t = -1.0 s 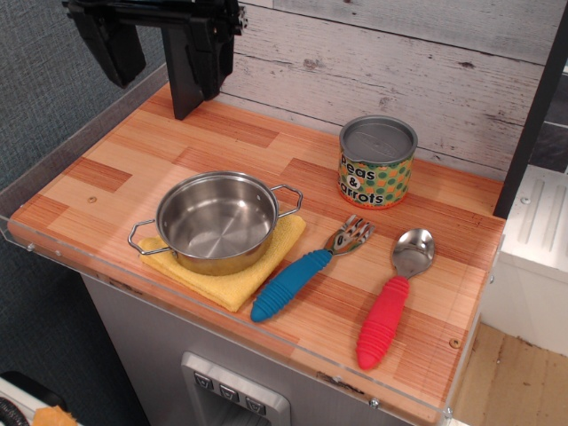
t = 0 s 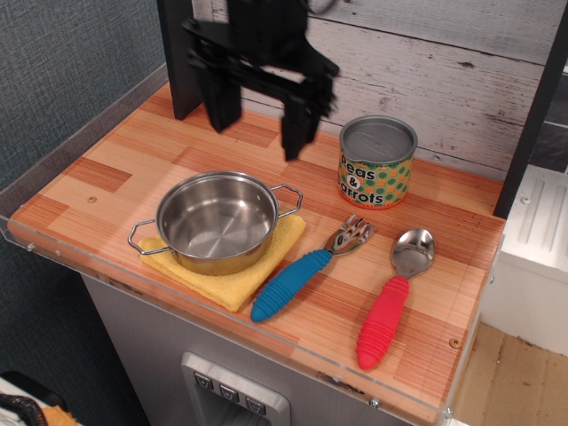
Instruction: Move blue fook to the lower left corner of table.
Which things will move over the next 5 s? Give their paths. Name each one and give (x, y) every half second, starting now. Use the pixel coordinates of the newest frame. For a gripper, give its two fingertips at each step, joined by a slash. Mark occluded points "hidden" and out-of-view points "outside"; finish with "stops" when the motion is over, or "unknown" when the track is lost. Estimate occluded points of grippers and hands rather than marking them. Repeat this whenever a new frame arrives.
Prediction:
fork with blue handle: (307, 267) (307, 267) (307, 267) (307, 267) (307, 267) (307, 268) (307, 271) (279, 241) (222, 205) (158, 175) (113, 157)
black robot gripper: (221, 130)/(291, 160) (257, 178)/(320, 210) (292, 225)/(349, 260) (288, 242)/(342, 279) (288, 254)/(340, 292) (289, 262)/(335, 297) (296, 264)/(321, 287) (267, 235)/(297, 254) (209, 201)/(241, 217) (145, 175)/(175, 185) (101, 155)/(129, 166)

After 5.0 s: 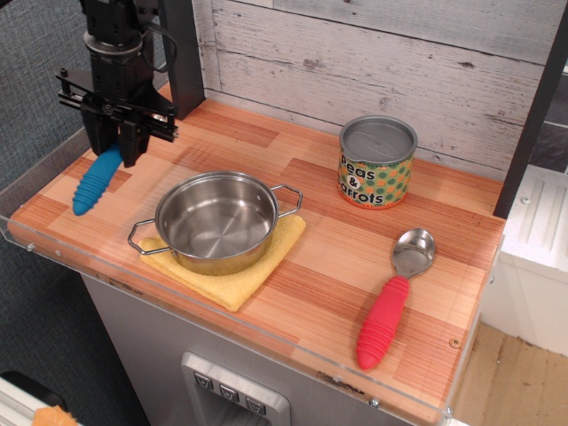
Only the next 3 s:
fork with blue handle: (113, 157) (108, 167) (109, 174) (102, 182) stops
black robot gripper: (101, 155)/(129, 166) (97, 166)/(121, 179) (98, 170)/(121, 185) (86, 180)/(114, 195) (81, 182)/(125, 202) (85, 152)/(135, 172) (109, 122)/(164, 139)

